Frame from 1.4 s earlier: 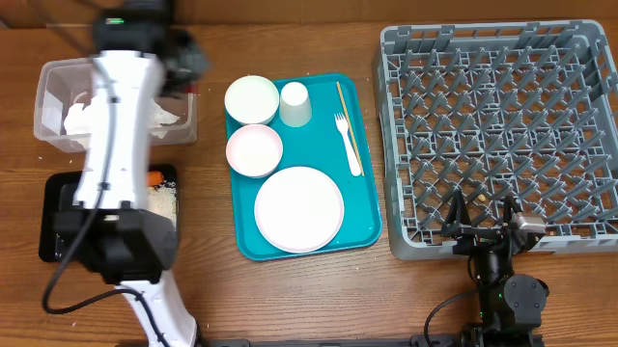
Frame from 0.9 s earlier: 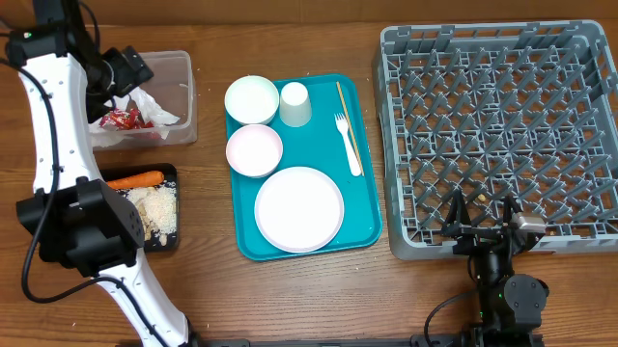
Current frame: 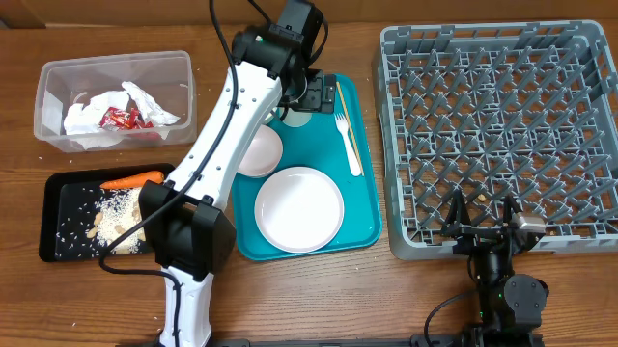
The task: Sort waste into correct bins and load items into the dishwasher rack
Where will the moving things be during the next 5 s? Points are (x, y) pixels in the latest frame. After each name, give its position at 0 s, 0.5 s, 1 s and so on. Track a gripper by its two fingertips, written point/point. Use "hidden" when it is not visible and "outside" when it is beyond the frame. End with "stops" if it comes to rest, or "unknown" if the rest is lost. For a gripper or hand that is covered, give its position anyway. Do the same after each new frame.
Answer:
large pale pink plate: (299, 209) (299, 209) (299, 209) (299, 209) (299, 209) (299, 209) (299, 209) (299, 209) (295, 209) (338, 168) (462, 81)
robot's left gripper: (276, 100)/(324, 101) (235, 102)/(284, 96) (77, 147)/(109, 102) (50, 166)/(84, 119) (35, 162)/(71, 117) stops
robot's right gripper: (457, 191)/(507, 195) (457, 191)/(507, 195) (457, 190)/(507, 193) (428, 228)/(474, 189) (449, 193)/(505, 150) (380, 109)/(428, 92) (324, 157)/(364, 139) (305, 198)/(341, 178) (327, 188)/(332, 186) (367, 173)/(367, 173) (525, 70)/(525, 70)

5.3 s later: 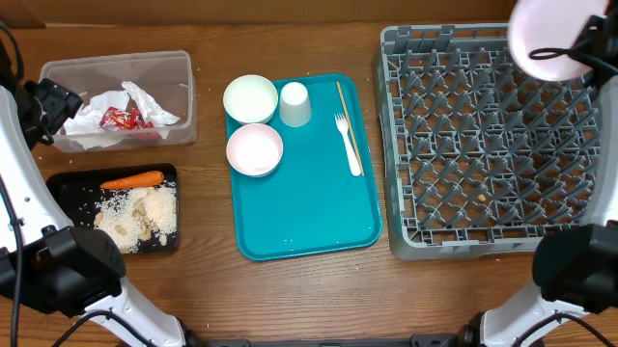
large pale pink plate: (557, 34) (559, 51) (555, 67) (545, 79) stops
wooden chopstick: (350, 128) (350, 128) (350, 128) (350, 128) (350, 128) (348, 130) (346, 132) (344, 134) (348, 137) (353, 141) (357, 145)
robot's right gripper: outside (612, 70)/(612, 70) (608, 75)/(609, 75) (552, 63)/(596, 70) (397, 38)/(441, 38) (316, 128)/(352, 120) (324, 147)/(355, 141) (335, 151)/(349, 148) (342, 165)/(351, 164) (341, 165)/(345, 164) (342, 159)/(342, 159)

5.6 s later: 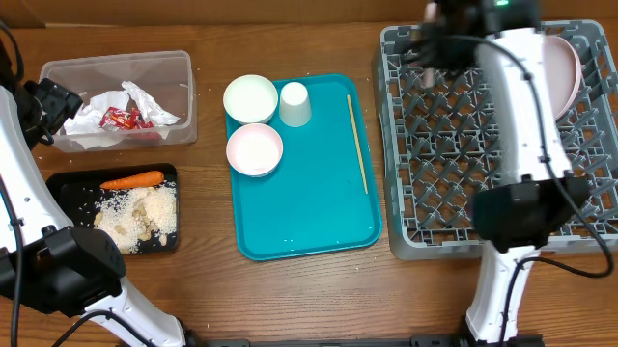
white plastic fork: (429, 45) (425, 54) hidden hidden hidden hidden hidden (391, 85) stops
wooden chopstick: (357, 145) (357, 145) (357, 145) (357, 145) (357, 145) (351, 143) (347, 138) (401, 67) (402, 90) (403, 99) (403, 99)
robot's right gripper: (431, 56)/(431, 56) (404, 78)/(420, 76) (384, 95)/(428, 94) (315, 128)/(350, 120) (329, 150)/(361, 145) (346, 151)/(346, 151) (349, 139)/(349, 139) (429, 51)/(429, 51) (400, 81)/(418, 80) (341, 83)/(378, 77) (264, 164)/(294, 152)

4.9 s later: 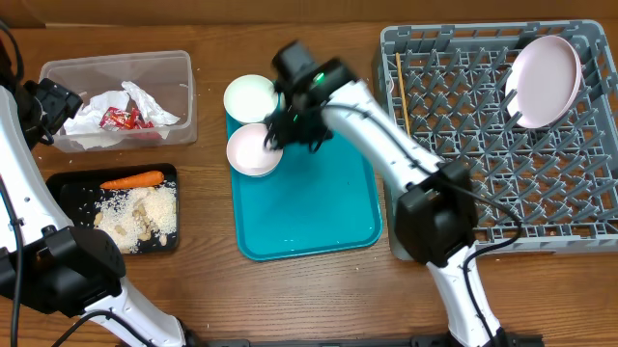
pink bowl: (254, 149) (254, 149) (253, 148) (261, 157) (274, 165) (294, 174) (302, 177) (303, 180) (315, 178) (446, 123) (480, 128)
robot's right gripper: (272, 146)/(304, 138) (250, 183)/(274, 169) (257, 172)/(281, 159) (252, 155)/(263, 150) (305, 177)/(305, 177) (273, 170)/(303, 158) (268, 197)/(295, 185) (272, 199)/(283, 194) (288, 191)/(288, 191) (428, 95)/(428, 95) (484, 121)/(484, 121)

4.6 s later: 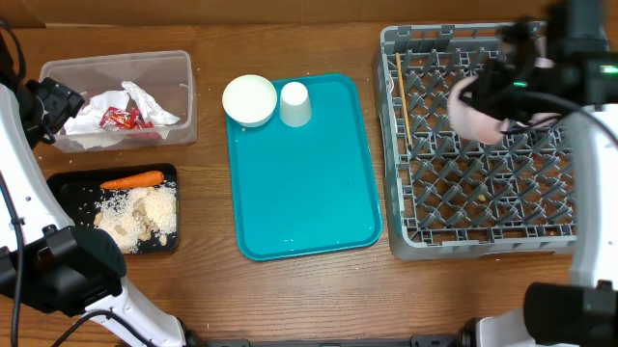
pink bowl: (478, 110) (481, 132) (489, 126) (497, 123) (495, 115) (491, 119) (492, 118) (501, 124) (509, 148) (508, 154) (507, 154)
robot's right gripper: (460, 95)/(460, 95) (482, 122)/(482, 122) (489, 109)/(489, 109) (500, 110)/(500, 110) (501, 103)/(501, 103) (496, 105)/(496, 105) (488, 107)/(488, 107) (513, 120)/(515, 124) (554, 133)/(563, 142) (513, 111)/(516, 113) (318, 74)/(361, 72)

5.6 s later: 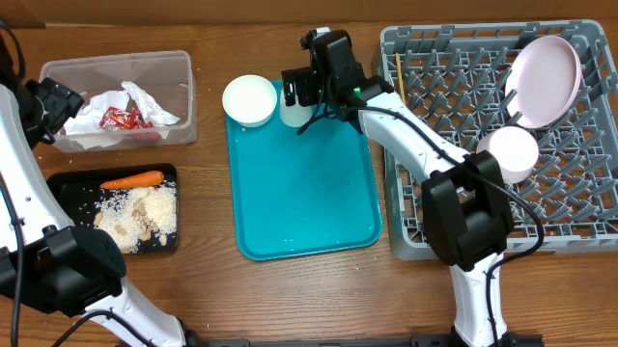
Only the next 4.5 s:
white cup: (295, 104) (295, 104) (295, 104) (302, 102) (337, 85) (448, 41) (493, 77) (490, 98) stops
robot's right gripper: (284, 82)/(324, 73) (278, 100)/(316, 90) (279, 99)/(311, 90) (284, 95)/(308, 89) (320, 69)/(346, 66) (468, 21)/(498, 28) (497, 51)/(532, 62) (465, 59)/(510, 72) (276, 59)/(299, 55) (264, 109)/(286, 108)

